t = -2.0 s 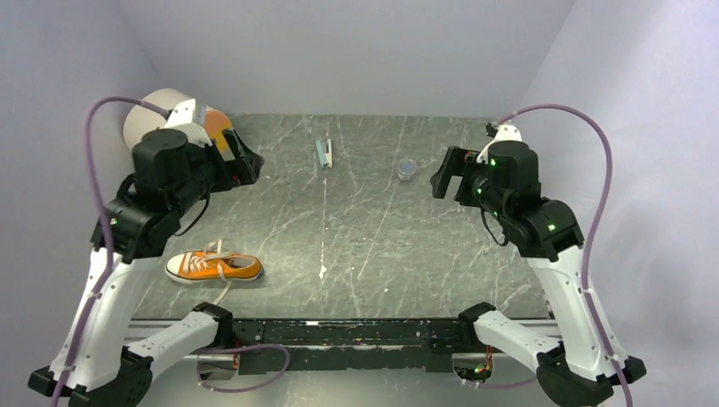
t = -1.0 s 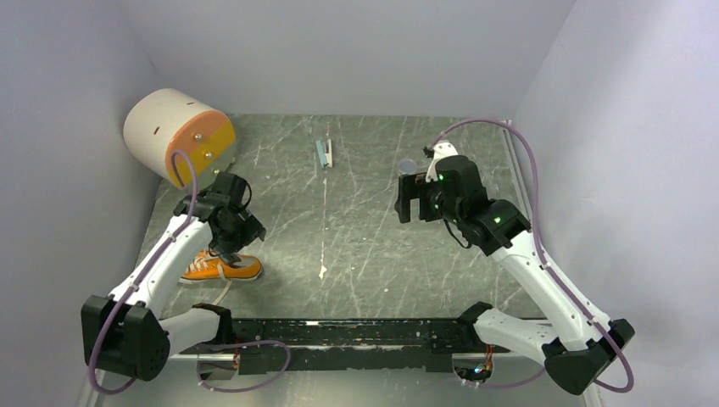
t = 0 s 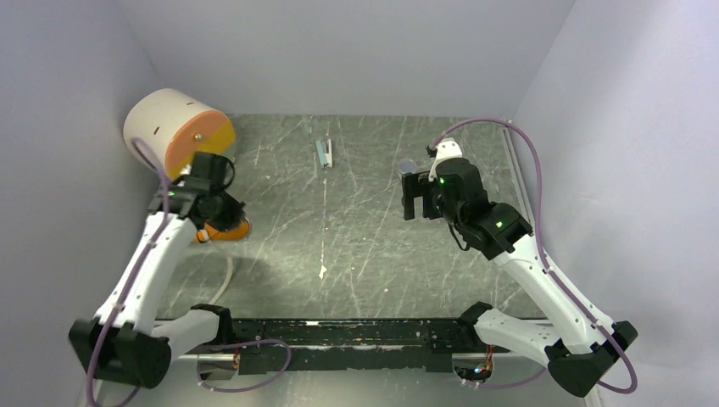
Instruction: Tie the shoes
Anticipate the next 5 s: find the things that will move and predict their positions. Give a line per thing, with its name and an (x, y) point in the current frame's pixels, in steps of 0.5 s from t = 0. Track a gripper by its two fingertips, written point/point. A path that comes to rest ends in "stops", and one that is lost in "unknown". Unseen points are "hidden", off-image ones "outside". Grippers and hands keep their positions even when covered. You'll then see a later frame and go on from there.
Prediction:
orange sneaker with white laces: (200, 228) (190, 195) (315, 236) (354, 249) (354, 253) stops
robot's left gripper: (241, 219)/(241, 219) (229, 180)/(229, 180) (349, 261)/(349, 261) (347, 282)/(367, 288) (307, 237)/(335, 236) (323, 266)/(346, 261) (341, 291)/(362, 289) (294, 244)/(322, 241) (285, 239)/(315, 236) (288, 252)/(316, 250) (303, 263)/(326, 249)
robot's right gripper: (404, 199)/(439, 192) (403, 199)/(439, 191) (405, 198)/(442, 191) (405, 207)/(441, 202) (374, 253)/(399, 251) (365, 276)/(383, 277) (388, 264)/(388, 264) (425, 255)/(431, 256) (427, 248)/(449, 259) (427, 274)/(444, 284) (433, 270)/(434, 271)

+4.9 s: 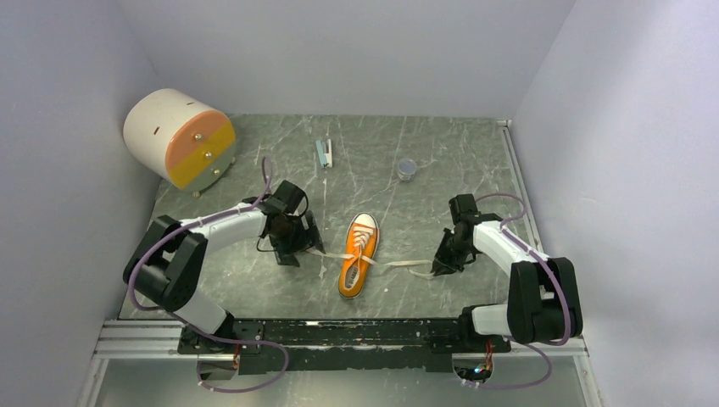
robot's left gripper: (299, 263)/(324, 251) (314, 264)/(330, 249) (320, 264)/(328, 257) (323, 258)/(323, 258) (333, 228)/(333, 228) (337, 227)/(337, 227) (343, 230)/(343, 230) (354, 239)/(354, 239) (359, 230)/(360, 231) (363, 231)/(366, 233) (366, 232)/(367, 232)
robot's right gripper: (432, 271)/(435, 273) (432, 266)/(433, 266) (431, 264)/(433, 265) (432, 264)/(433, 264) (428, 241)/(429, 242) (400, 225)/(400, 225) (362, 192)/(362, 192) (358, 182)/(358, 182) stops

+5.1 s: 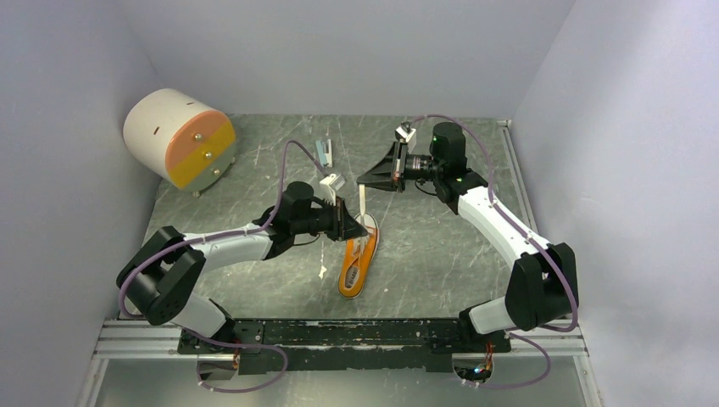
robot's right gripper: (358, 181)/(358, 181) (335, 177)/(335, 178) (321, 212)/(338, 216) (366, 219)/(379, 222) (370, 225)/(378, 219) (356, 221)/(360, 220) (350, 242)/(353, 243) (353, 244)/(359, 247) (369, 243)/(380, 245) (360, 253)/(363, 253) (356, 244)/(358, 245)

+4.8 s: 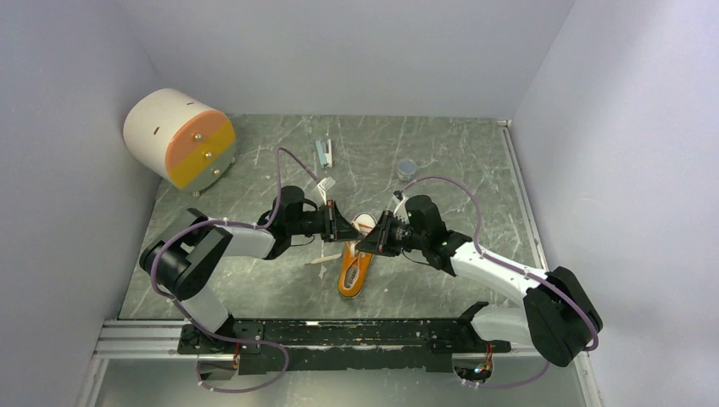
robot's right gripper: (356, 246)/(358, 247) (357, 247)/(360, 249) (353, 247)/(359, 250) (349, 245)/(357, 249) (349, 244)/(357, 248) (349, 242)/(357, 246) (348, 240)/(356, 244) (355, 244)/(355, 244) (368, 268)/(368, 268) (396, 259)/(396, 259) (403, 242)/(421, 246)

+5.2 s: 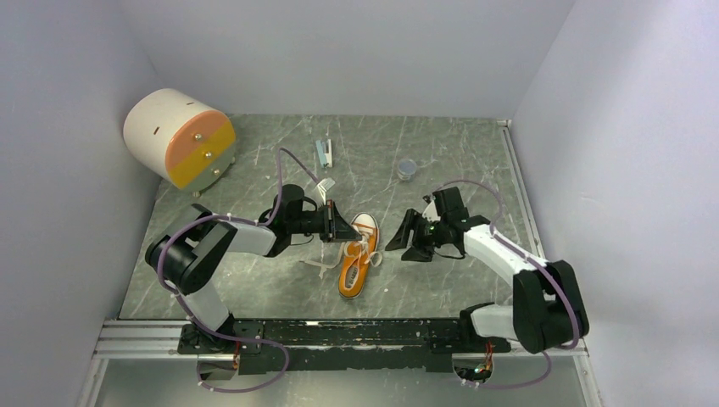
robot's left gripper: (361, 237)/(361, 237) (361, 237)/(361, 237) (360, 238)/(360, 238) (340, 237)/(353, 237) (327, 242)/(335, 246) (341, 255)/(342, 256) (336, 252)/(336, 253) (330, 253)/(338, 258) (336, 231)/(351, 237) (349, 238)/(352, 239) (356, 232)/(356, 232)
robot's right gripper: (387, 248)/(401, 256) (375, 265)/(385, 271) (370, 259)/(371, 260) (404, 255)/(404, 255) (406, 253)/(407, 253) (409, 254)/(409, 254) (396, 237)/(397, 237) (373, 199)/(373, 199) (370, 190)/(370, 190) (371, 192)/(371, 192) (360, 202)/(360, 202)

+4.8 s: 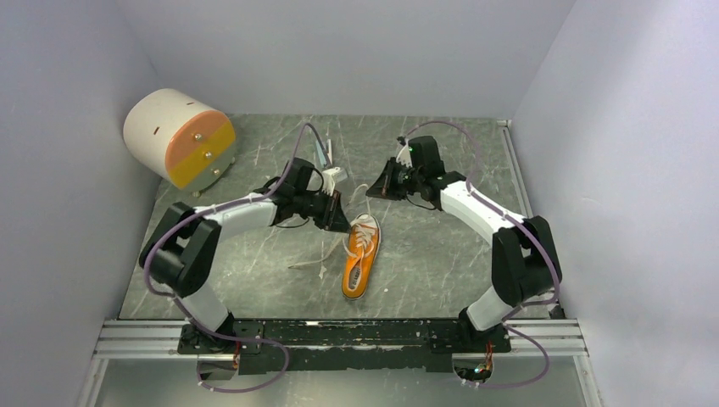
robot's left gripper: (352, 231)/(352, 231) (356, 233)/(357, 233) (362, 247)/(362, 247) (363, 248)/(363, 248) (362, 248)/(362, 248) (361, 248)/(361, 248) (359, 245)/(359, 245) (360, 243)/(360, 243) (337, 234)/(349, 239) (335, 258)/(342, 266) (316, 248)/(316, 248)
robot's right gripper: (367, 193)/(368, 193) (360, 235)/(360, 235) (366, 255)/(371, 257) (354, 244)/(364, 239) (350, 260)/(358, 256) (351, 273)/(353, 272) (383, 279)/(390, 280) (371, 269)/(382, 269) (375, 275)/(376, 275) (375, 272)/(375, 272) (415, 258)/(415, 259)

